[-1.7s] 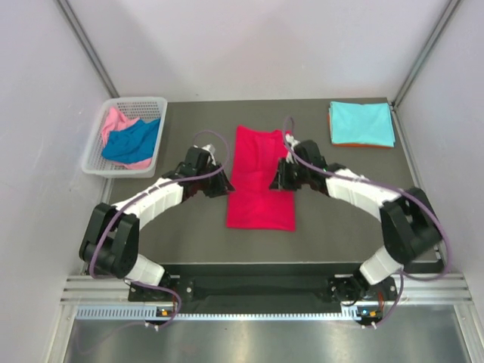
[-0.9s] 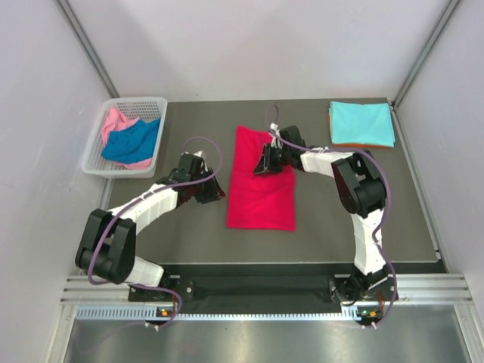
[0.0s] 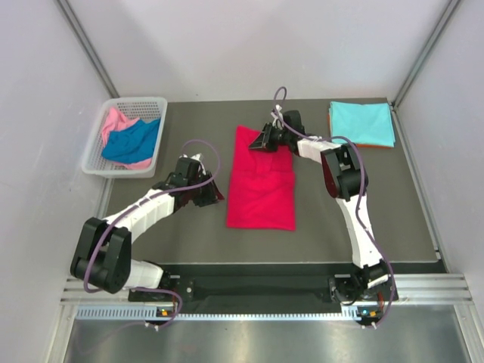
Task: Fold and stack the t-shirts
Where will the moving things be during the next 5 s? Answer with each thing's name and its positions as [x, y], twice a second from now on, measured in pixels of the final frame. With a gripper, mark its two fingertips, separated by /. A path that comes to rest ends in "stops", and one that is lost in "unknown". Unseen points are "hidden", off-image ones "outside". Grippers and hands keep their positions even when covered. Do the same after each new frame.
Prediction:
robot's left gripper: [218, 201]/[223, 199] [217, 210]/[225, 207] [222, 225]/[230, 223] [225, 225]/[231, 223] [227, 224]/[230, 223] [227, 224]/[231, 222] [226, 227]/[230, 224] [229, 226]/[229, 226] [230, 222]/[230, 222] [234, 221]/[234, 221] [238, 183]/[238, 183]
robot's right gripper: [249, 148]/[250, 148] [250, 138]/[257, 142] [284, 190]/[296, 197] [284, 224]/[296, 231] [286, 222]/[295, 229] [291, 224]/[297, 228] [291, 224]/[297, 229] [296, 229]/[296, 229] [299, 229]/[299, 229] [302, 225]/[302, 225] [312, 181]/[312, 181]

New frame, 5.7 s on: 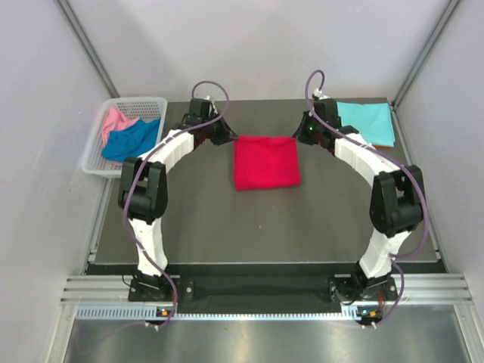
red t-shirt: [266, 163] [265, 159] [261, 154] [259, 153] [256, 152] [253, 152] [252, 152] [254, 156] [262, 171] [265, 175] [264, 175]
robot's left gripper: [237, 137]/[237, 137] [239, 136]/[239, 136] [235, 132]/[235, 132] [234, 130]/[234, 130] [229, 129]/[229, 129] [221, 125]/[221, 125] [212, 130]/[221, 124] [227, 168]/[236, 164] [233, 187]/[241, 184] [234, 198]/[241, 196] [233, 198]/[239, 196]
robot's right gripper: [295, 137]/[295, 137] [293, 132]/[293, 132] [287, 139]/[297, 142] [280, 160]/[289, 162] [278, 162]/[284, 164] [278, 166]/[278, 166] [274, 165]/[278, 166] [276, 176]/[277, 176] [284, 197]/[290, 198] [290, 155]/[297, 156] [287, 161]/[294, 163]

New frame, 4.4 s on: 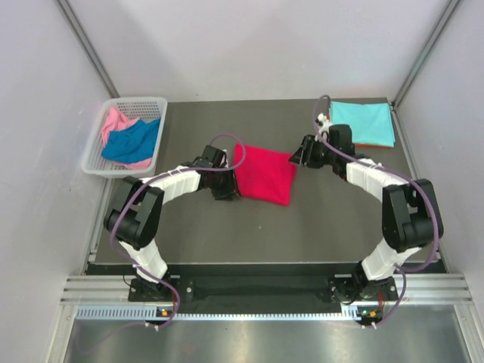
robot's left gripper: [233, 199]/[241, 197] [233, 197]/[240, 196] [235, 198]/[238, 197] [236, 196]/[238, 196] [237, 195]/[238, 195] [227, 195]/[231, 194] [241, 176]/[246, 175] [240, 180]/[245, 179] [239, 164]/[245, 163] [227, 181]/[231, 180] [233, 171]/[237, 170]
robot's right gripper: [290, 160]/[297, 162] [287, 161]/[295, 162] [286, 161]/[293, 163] [289, 161]/[289, 161] [295, 160]/[295, 160] [296, 163]/[297, 164] [294, 155]/[299, 157] [276, 195]/[277, 195] [263, 179]/[264, 179] [256, 188]/[257, 189] [264, 188]/[265, 188]

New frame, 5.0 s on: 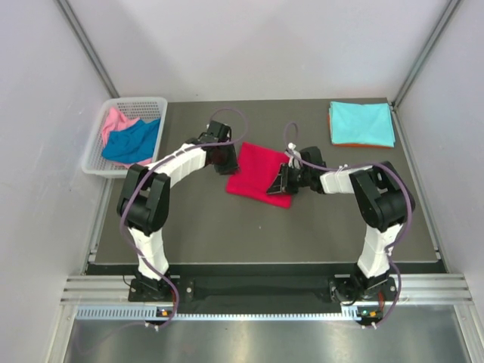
red t-shirt: [263, 174] [263, 174] [263, 174] [263, 174] [263, 174] [272, 166] [290, 152] [324, 134] [351, 119] [361, 122] [362, 121]
robot's left gripper: [235, 172]/[239, 171] [235, 178]/[238, 177] [231, 178]/[236, 178] [237, 160]/[242, 160] [234, 184]/[239, 184] [230, 180]/[235, 180] [227, 181]/[231, 181] [226, 181]/[231, 181] [226, 185]/[231, 185] stops
robot's right gripper: [268, 192]/[269, 192] [280, 171]/[282, 172] [299, 164]/[300, 165] [298, 170]/[309, 176] [283, 175]/[294, 179] [293, 167]/[293, 168] [311, 136]/[311, 136] [342, 118]/[342, 118] [373, 105]/[373, 105] [385, 119]/[385, 119] [384, 117]/[384, 117]

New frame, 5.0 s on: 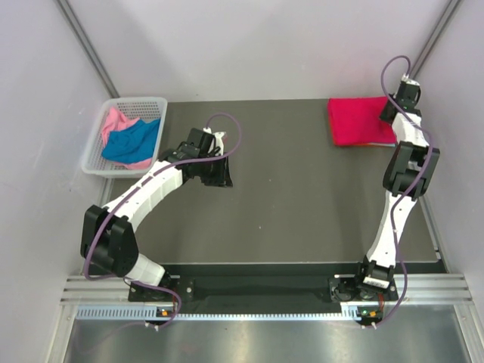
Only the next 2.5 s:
robot's left gripper: [227, 185]/[232, 185] [227, 186]/[232, 186] [227, 186]/[232, 186] [226, 185]/[231, 185] [228, 167]/[234, 167] [216, 169]/[236, 170]
robot's right gripper: [384, 118]/[384, 118] [396, 110]/[399, 111] [391, 119]/[392, 120] [395, 117]/[398, 118] [332, 143]/[341, 145] [333, 170]/[357, 173]

